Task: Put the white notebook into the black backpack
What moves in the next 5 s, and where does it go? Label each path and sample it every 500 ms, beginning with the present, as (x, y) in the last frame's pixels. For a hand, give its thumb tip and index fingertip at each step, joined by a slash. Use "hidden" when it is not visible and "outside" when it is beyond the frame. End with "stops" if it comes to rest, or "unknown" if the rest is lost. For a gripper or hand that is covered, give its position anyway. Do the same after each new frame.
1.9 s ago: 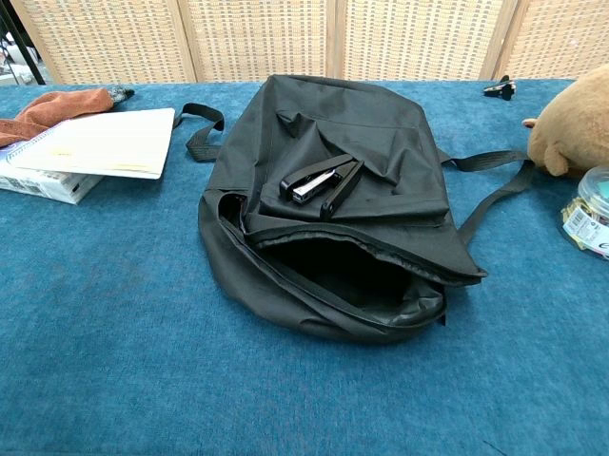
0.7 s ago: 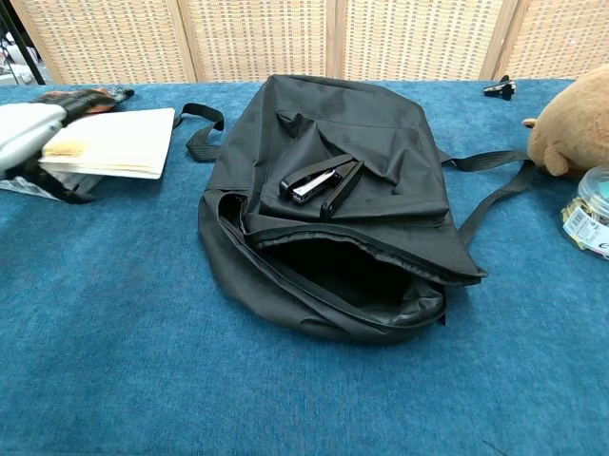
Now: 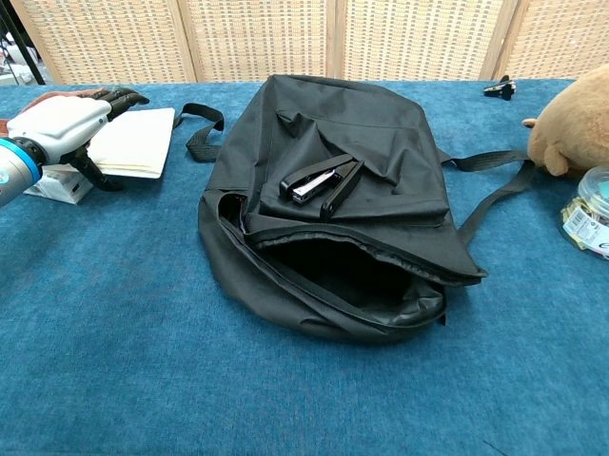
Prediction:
white spiral notebook: (103, 142) (102, 142) (99, 114) (112, 89) (134, 76) (131, 77) (125, 79) (120, 64) (124, 34) (148, 31) (162, 39)
left robot hand: (122, 187)/(148, 101) (99, 176)/(113, 150) (82, 122)/(79, 107) (90, 75)/(82, 60) (108, 54)/(99, 36) (105, 55)/(94, 36) (97, 57)/(85, 37) (84, 43)/(72, 22) (73, 11)/(61, 0) (71, 1)/(67, 0) outside
right robot hand: outside outside (607, 171)/(597, 70) (514, 184)/(458, 67) (422, 257)/(360, 143) (383, 283)/(326, 177) (379, 269)/(351, 175) (379, 230)/(369, 163) (386, 168)/(382, 128) (391, 136)/(393, 93) (394, 128)/(399, 84)

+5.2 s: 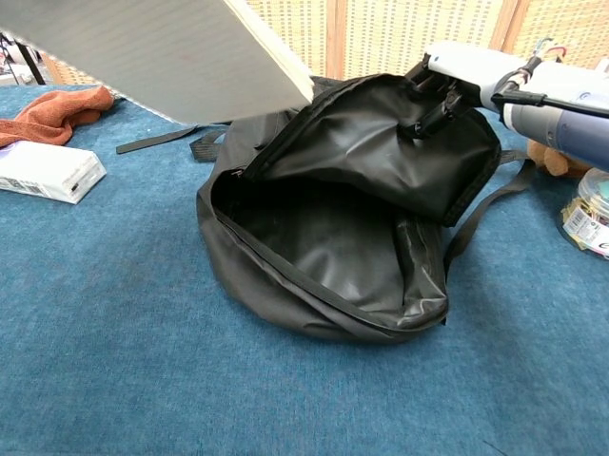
white spiral notebook: (152, 38) (160, 62) (212, 88) (256, 122) (274, 189) (289, 205) (314, 215) (330, 215) (337, 220) (340, 220) (337, 207)
left robot hand: outside (33, 0)/(57, 0) (121, 23)/(128, 10) (194, 97)/(190, 68) (227, 175)/(215, 150) (260, 214)/(254, 193) (285, 240)/(285, 218) (309, 248)/(312, 227) (321, 261)/(324, 240) (326, 264)/(330, 243) (328, 257)/(337, 232)
right robot hand: (398, 128)/(403, 85) (405, 131)/(411, 88) (404, 130)/(409, 87) (414, 119)/(420, 78) (407, 127)/(408, 89) (385, 134)/(384, 98) (364, 142)/(363, 103) (357, 145)/(355, 104) (357, 147)/(354, 104) (355, 147)/(352, 104) (349, 154)/(344, 110)

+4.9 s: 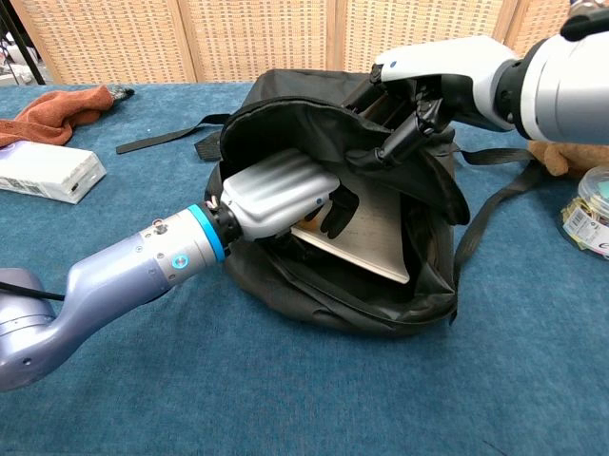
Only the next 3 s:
white spiral notebook: (337, 209) (339, 198) (329, 217) (327, 219) (327, 219) (327, 219) hidden
left robot hand: (328, 258)/(331, 237) (329, 254)/(363, 214) (294, 270)/(352, 164) (218, 254)/(292, 130) (139, 172)/(192, 15) (99, 107)/(119, 0) outside
right robot hand: (346, 156)/(341, 112) (362, 145)/(355, 104) (383, 143)/(376, 103) (409, 141)/(404, 102) (416, 179)/(399, 126) (452, 234)/(385, 129) (572, 210)/(484, 96)

